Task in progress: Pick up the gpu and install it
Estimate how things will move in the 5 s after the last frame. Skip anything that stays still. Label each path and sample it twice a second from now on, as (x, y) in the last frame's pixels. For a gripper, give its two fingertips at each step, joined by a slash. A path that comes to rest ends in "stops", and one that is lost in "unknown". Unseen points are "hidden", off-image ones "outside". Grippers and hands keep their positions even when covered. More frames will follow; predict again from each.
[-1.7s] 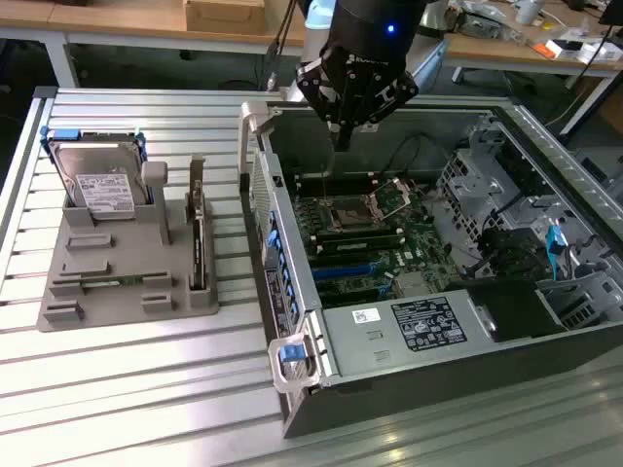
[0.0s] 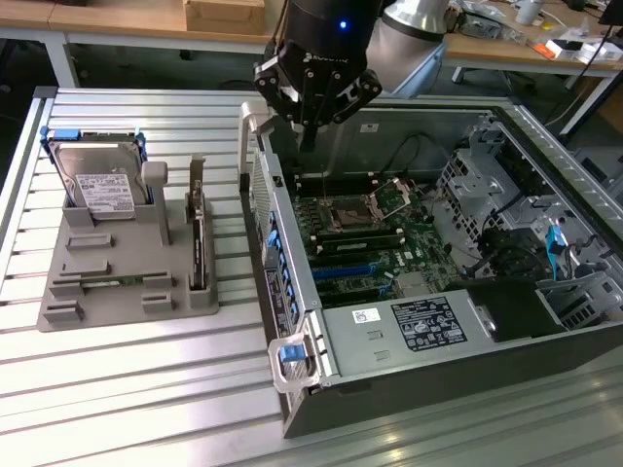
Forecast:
gripper: (305, 148)/(305, 148) (299, 148)/(298, 148) (293, 148)/(293, 148) (288, 148)/(287, 148) (284, 149)/(283, 149) (278, 149)/(278, 149) (275, 149)/(274, 149) (273, 149)/(272, 149) (268, 149)/(267, 149) (263, 149)/(262, 149) (259, 149)/(258, 149)

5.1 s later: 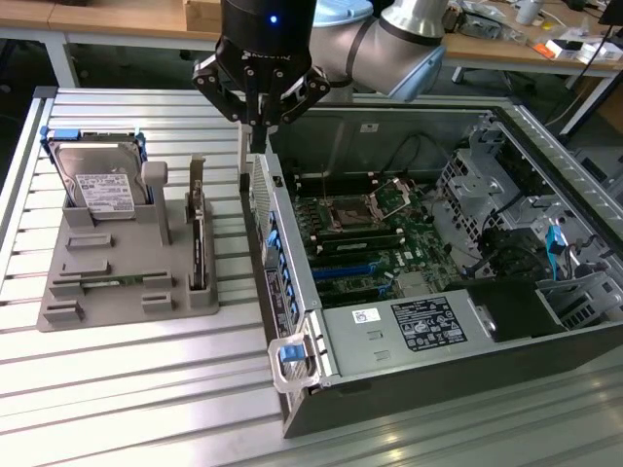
gripper: (258, 149)/(258, 149) (255, 149)/(254, 149) (251, 149)/(250, 149) (245, 150)/(244, 150) (238, 150)/(237, 150) (228, 150)/(228, 150) (222, 150)/(221, 150) (214, 151)/(213, 151) (208, 151)/(207, 151) (203, 151)/(202, 151) (197, 151)/(196, 151)

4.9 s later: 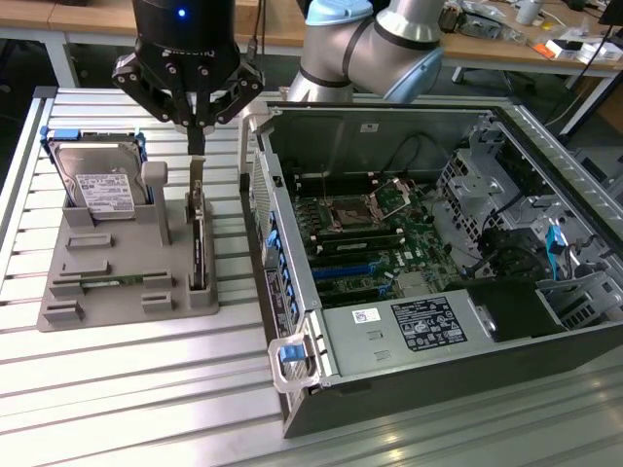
gripper: (198, 151)/(197, 151) (195, 151)/(195, 151) (195, 151)/(195, 151) (195, 151)/(195, 151) (201, 151)/(189, 151) (208, 151)/(182, 151) (208, 151)/(182, 151) (208, 154)/(182, 154) stops

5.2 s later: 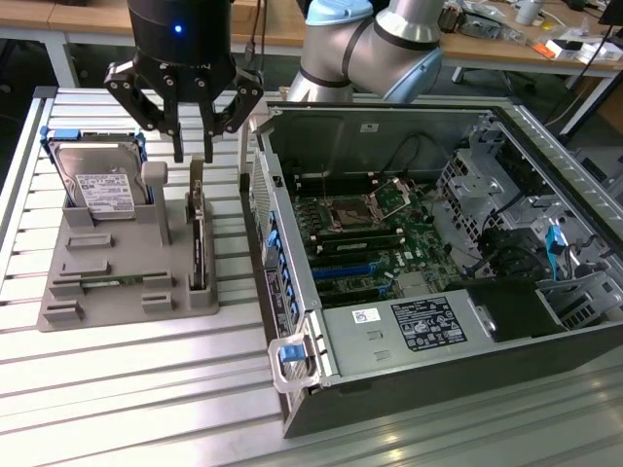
gripper: (208, 159)/(183, 159) (209, 160)/(183, 160) (209, 162)/(183, 162) (209, 163)/(183, 163) (209, 165)/(183, 165) (209, 166)/(183, 166) (209, 167)/(184, 168) (209, 169)/(184, 169) stops

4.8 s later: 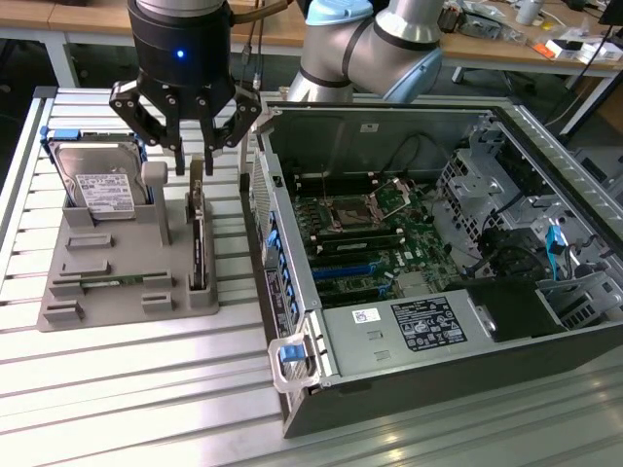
gripper: (209, 172)/(184, 172) (209, 173)/(184, 173) (209, 174)/(184, 174) (209, 175)/(184, 175) (209, 176)/(185, 176) (209, 178)/(185, 178) (209, 179)/(185, 179) (209, 180)/(185, 180) stops

